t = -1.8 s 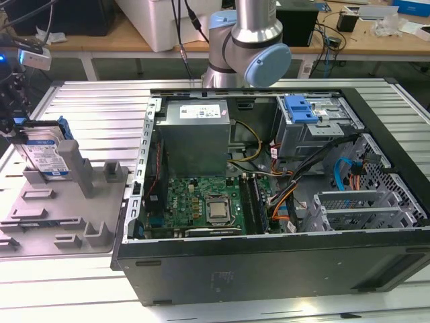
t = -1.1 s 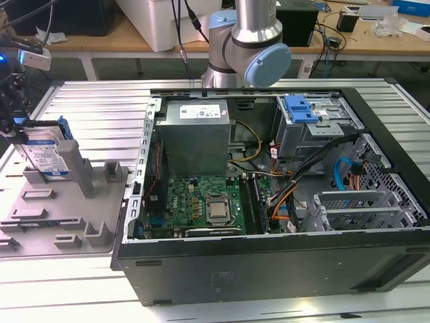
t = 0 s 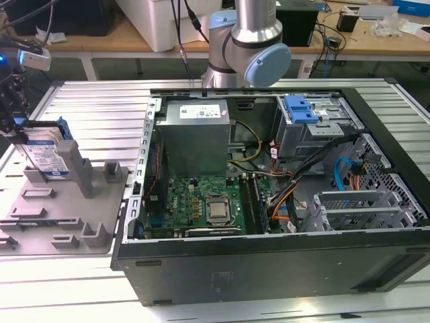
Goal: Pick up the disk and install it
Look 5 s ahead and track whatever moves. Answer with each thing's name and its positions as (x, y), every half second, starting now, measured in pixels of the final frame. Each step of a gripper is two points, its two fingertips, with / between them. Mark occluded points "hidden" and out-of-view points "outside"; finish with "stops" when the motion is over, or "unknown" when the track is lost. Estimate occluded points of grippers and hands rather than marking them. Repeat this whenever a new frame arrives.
hard disk in blue caddy: (46, 151) (46, 151) (45, 150) (44, 148) (42, 145) (40, 141) (38, 138) (35, 135) (31, 128) (27, 120) (23, 112)
gripper: (28, 136)/(21, 146) (28, 136)/(21, 146) (28, 136)/(21, 146) (26, 134)/(19, 143) (23, 130)/(16, 139) (21, 126)/(14, 136) (19, 123)/(12, 132) (17, 120)/(10, 129) (13, 113)/(5, 123) (9, 107)/(1, 116) outside

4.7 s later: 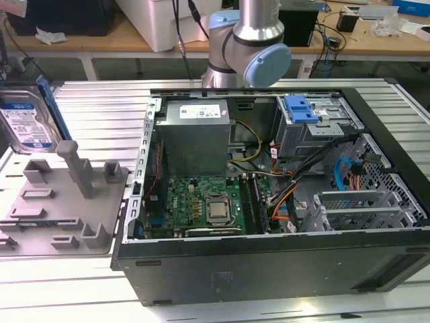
hard disk in blue caddy: (25, 116) (21, 109) (18, 101) (15, 93) (11, 85) (12, 81) (15, 79) (18, 77) (21, 74) (25, 74) (30, 74)
gripper: (5, 101)/outside outside outside outside outside outside outside outside outside outside (3, 53)/outside

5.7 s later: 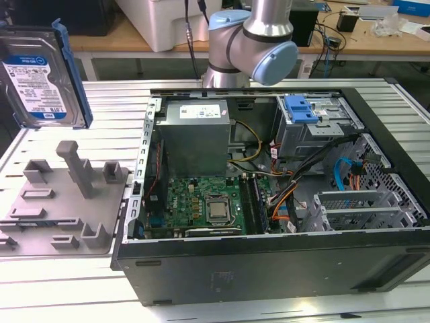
hard disk in blue caddy: (39, 75) (49, 76) (59, 76) (70, 76) (82, 76) (95, 78) (107, 79) (118, 81) (136, 83) (152, 85) (165, 87)
gripper: (10, 54)/outside (19, 54)/(9, 63) (32, 53)/(22, 62) (43, 52)/(33, 61) (56, 53)/(46, 62) (67, 53)/(59, 62) (81, 54)/(73, 63) (92, 55)/(85, 64) (109, 56)/(103, 66) (127, 58)/(122, 68) (143, 60)/(139, 70)

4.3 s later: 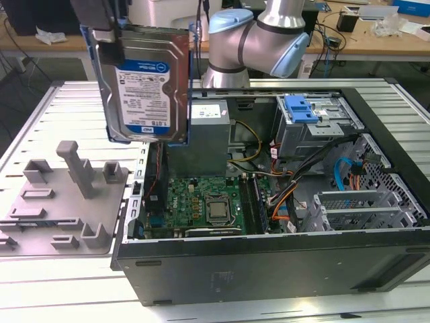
hard disk in blue caddy: (147, 84) (160, 86) (173, 88) (193, 92) (212, 95) (230, 99) (250, 102) (266, 105) (282, 108) stops
gripper: (121, 57)/(116, 68) (136, 59)/(131, 69) (151, 61)/(147, 72) (169, 63)/(166, 74) (189, 66)/(188, 77) (209, 68)/(209, 80) (228, 71)/(230, 83) (247, 74)/(250, 86) (260, 76)/(264, 88) stops

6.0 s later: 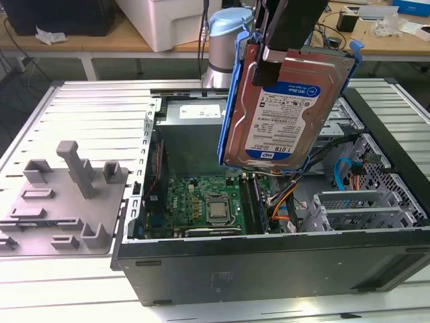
hard disk in blue caddy: (282, 108) (287, 108) (291, 108) (295, 108) (297, 108) (298, 107) (298, 106) (298, 105) (307, 106) (319, 108) (330, 111)
gripper: (260, 76)/(265, 88) (260, 76)/(265, 88) (266, 76)/(271, 89) (272, 76)/(277, 89) (273, 76)/(278, 89) (273, 76)/(278, 89) (274, 75)/(279, 88) (274, 74)/(279, 87) (278, 74)/(283, 88) (292, 76)/(298, 90) (305, 79)/(312, 93)

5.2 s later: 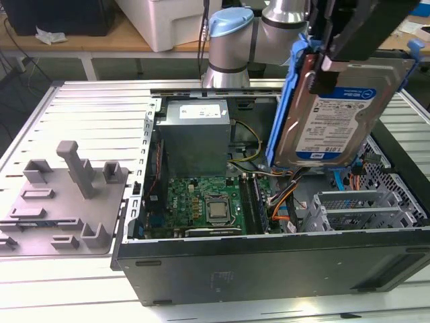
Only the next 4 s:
hard disk in blue caddy: (335, 112) (350, 114) (365, 115) (376, 118) (387, 121) (397, 125) (403, 127) stops
gripper: (313, 80)/(321, 94) (331, 82)/(340, 96) (348, 84)/(359, 99) (367, 87)/(379, 102) (379, 90)/(392, 106) (383, 94)/(396, 110) (383, 94)/(396, 110) stops

